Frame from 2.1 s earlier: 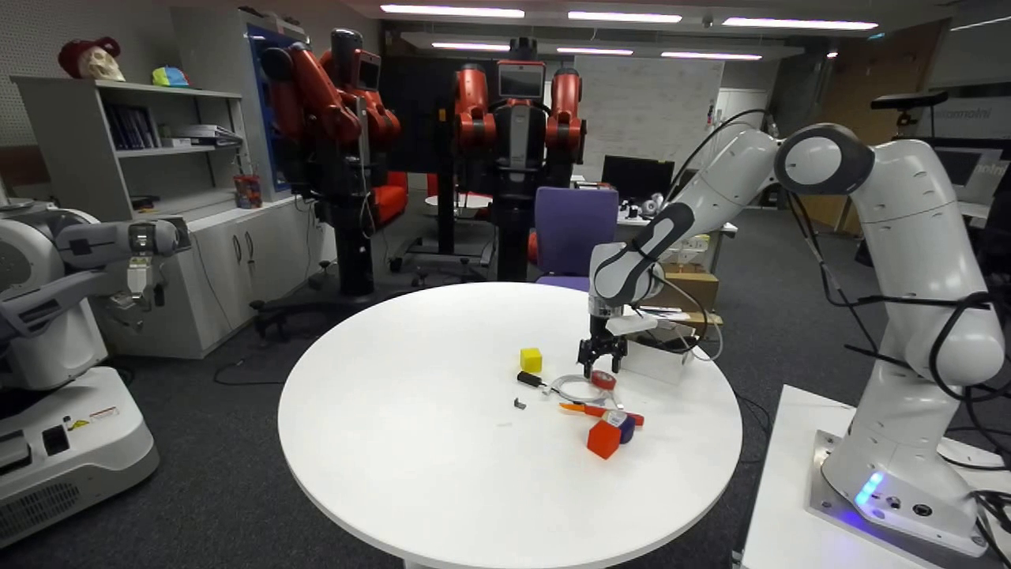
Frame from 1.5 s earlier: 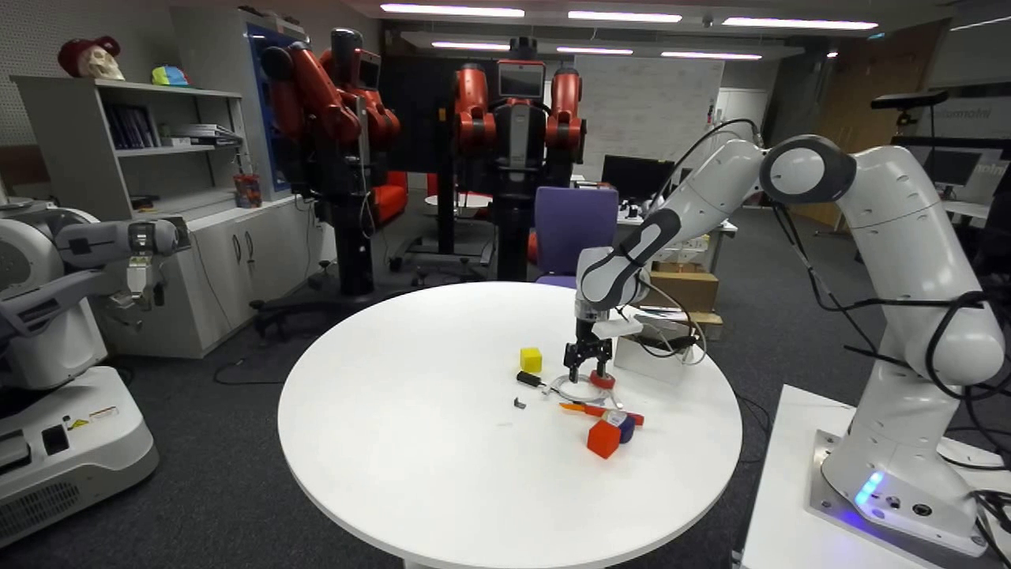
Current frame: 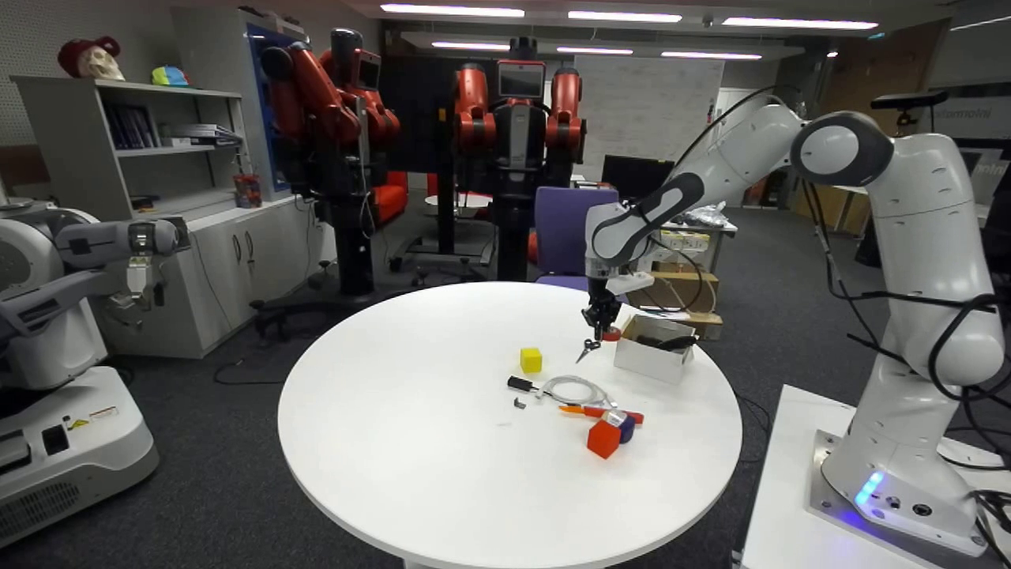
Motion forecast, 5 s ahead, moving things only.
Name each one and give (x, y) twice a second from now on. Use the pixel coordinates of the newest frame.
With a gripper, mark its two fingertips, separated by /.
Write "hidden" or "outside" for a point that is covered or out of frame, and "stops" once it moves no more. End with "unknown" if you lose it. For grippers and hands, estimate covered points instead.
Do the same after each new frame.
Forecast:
red tape roll: (610, 333) (628, 313) (645, 338) hidden hidden hidden hidden hidden hidden hidden hidden
gripper: (605, 339)/(600, 341) (623, 316)/(618, 318) (642, 337)/(636, 339) (647, 329)/(628, 338) (641, 296)/(620, 306) (609, 319)/(591, 332) (602, 352)/(585, 366) (604, 366)/(587, 381) (600, 370)/(583, 385) (597, 371)/(581, 385) (590, 376)/(582, 383)

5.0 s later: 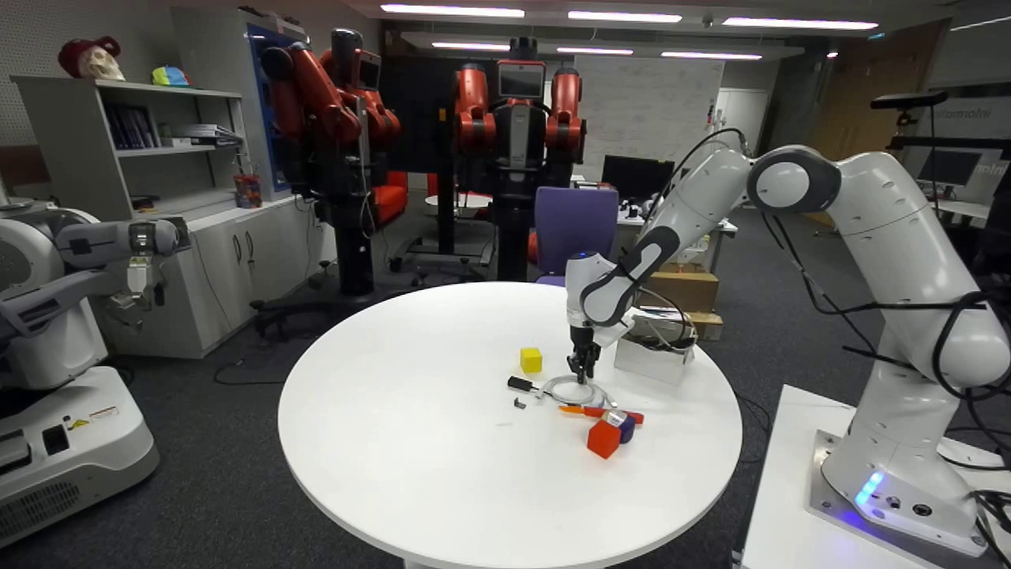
coiled white cable: (575, 390) (574, 369) (573, 348) (617, 334) (654, 323) (656, 329) (658, 335) stops
gripper: (590, 376)/(582, 383) (586, 377)/(584, 379) (589, 341)/(587, 343) (632, 307)/(629, 309) (675, 315)/(672, 317) (685, 323)/(677, 327) (689, 295)/(667, 305) (660, 271)/(631, 279) (619, 275)/(585, 280) stops

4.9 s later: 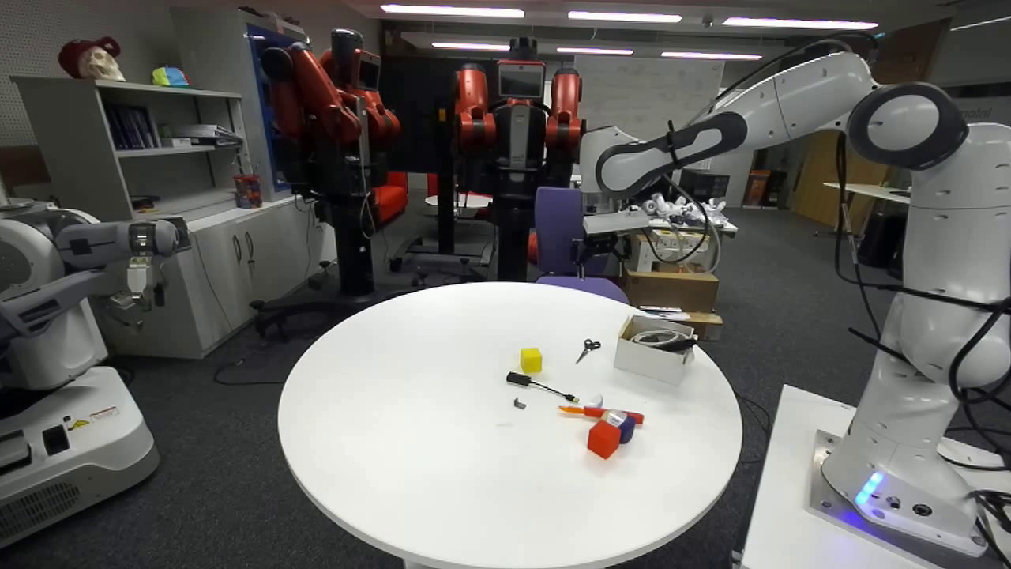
yellow cube: (531, 360) (531, 360) (531, 360) (531, 360) (531, 360) (531, 360) (531, 360) (532, 360) (534, 360) (533, 350) (554, 317)
gripper: (618, 275)/(584, 279) (609, 294)/(576, 294) (598, 313)/(566, 313) (580, 330)/(548, 330) (561, 337)/(530, 336) (549, 339)/(519, 339) (544, 344)/(515, 346) (545, 351)/(516, 353) (552, 356)/(523, 360) (540, 349)/(523, 351) (555, 312)/(538, 313)

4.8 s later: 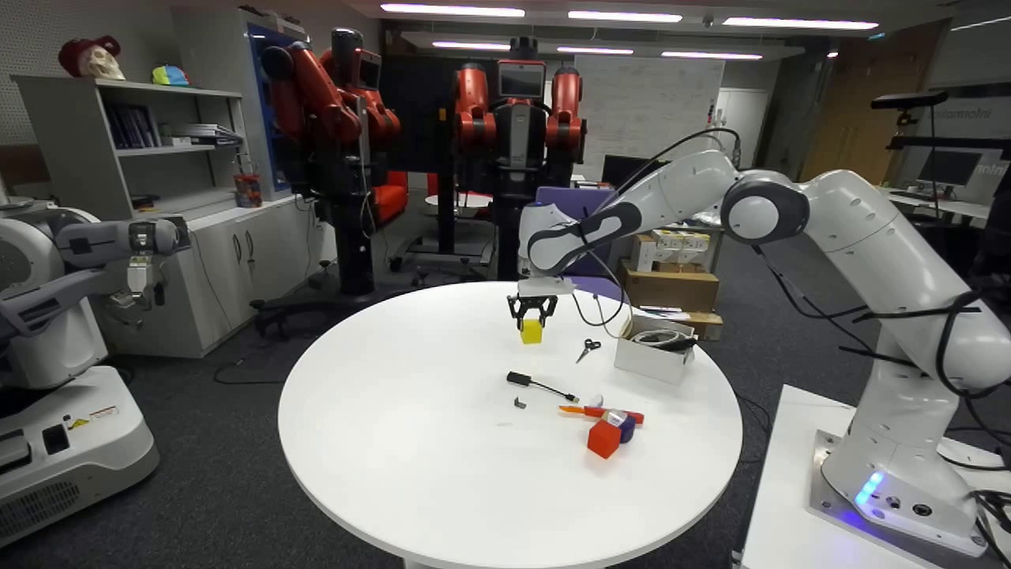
yellow cube: (531, 330) (590, 298) (631, 315) (662, 333) stops
gripper: (540, 329)/(523, 330) (598, 294)/(580, 298) (658, 302)/(642, 309) (673, 314)/(651, 325) (668, 292)/(638, 302) (635, 285)/(603, 294) (602, 310)/(572, 320) (591, 331)/(569, 344) (583, 343)/(561, 357) (575, 349)/(554, 362) (555, 363)/(535, 377)

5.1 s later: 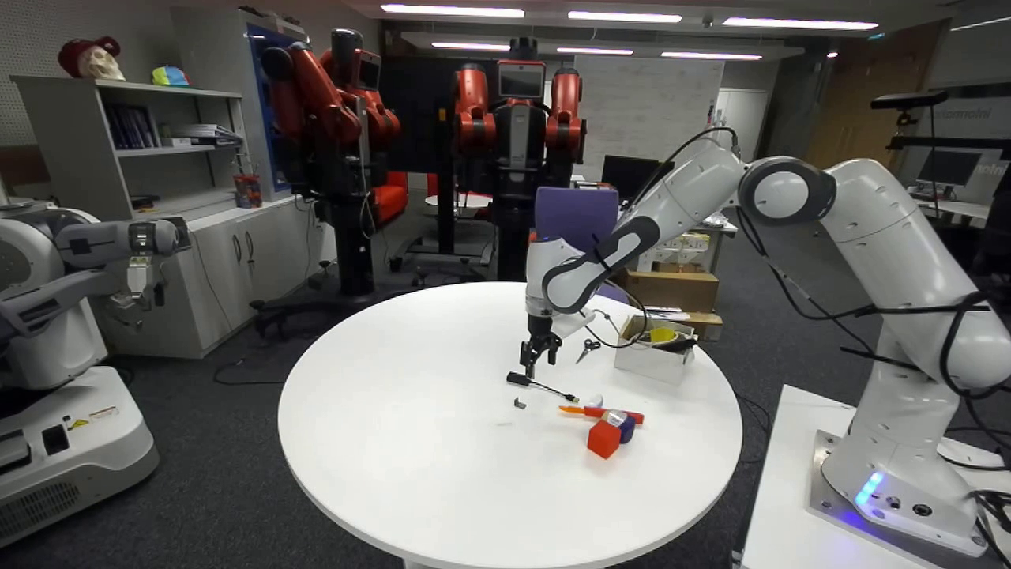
black USB adapter: (534, 384) (534, 384) (534, 384) (536, 385) (535, 387) (537, 378) (542, 359) (565, 333) (618, 319) (643, 323) (648, 333)
gripper: (551, 364)/(532, 377) (536, 359)/(516, 372) (529, 362)/(509, 375) (528, 367)/(510, 380) (526, 374)/(519, 379) (526, 374)/(520, 379) (526, 356)/(519, 360) (558, 318)/(551, 321) (613, 305)/(604, 307) (652, 308)/(643, 310) (661, 312)/(647, 314)

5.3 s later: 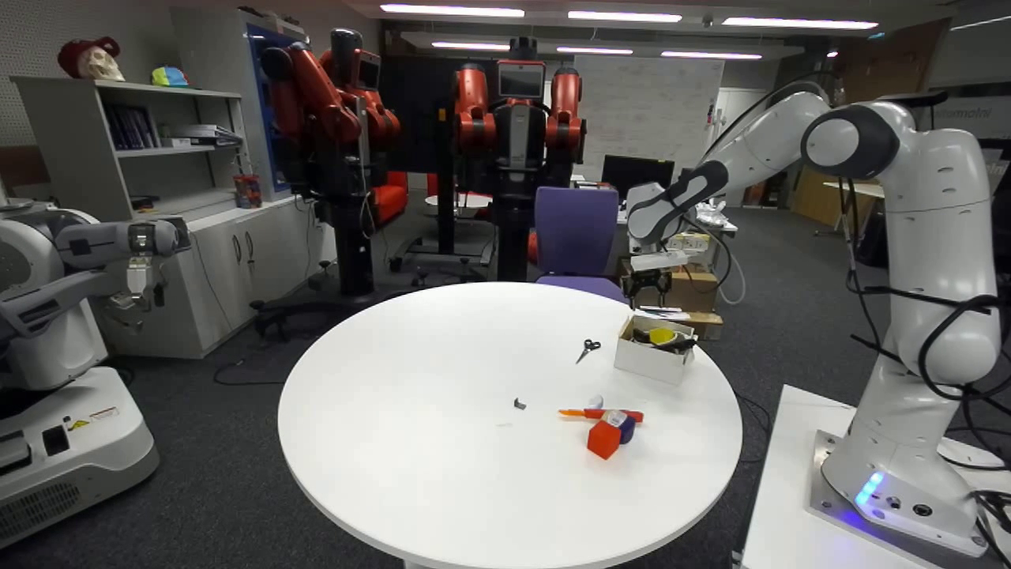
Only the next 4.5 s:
gripper: (660, 307)/(635, 310) (635, 297)/(606, 300) (573, 332)/(546, 332) (550, 363)/(527, 372) (536, 377)/(514, 388) (536, 383)/(515, 397) (537, 388)/(517, 405) (535, 388)/(516, 406) (533, 391)/(514, 409) (525, 397)/(514, 408)

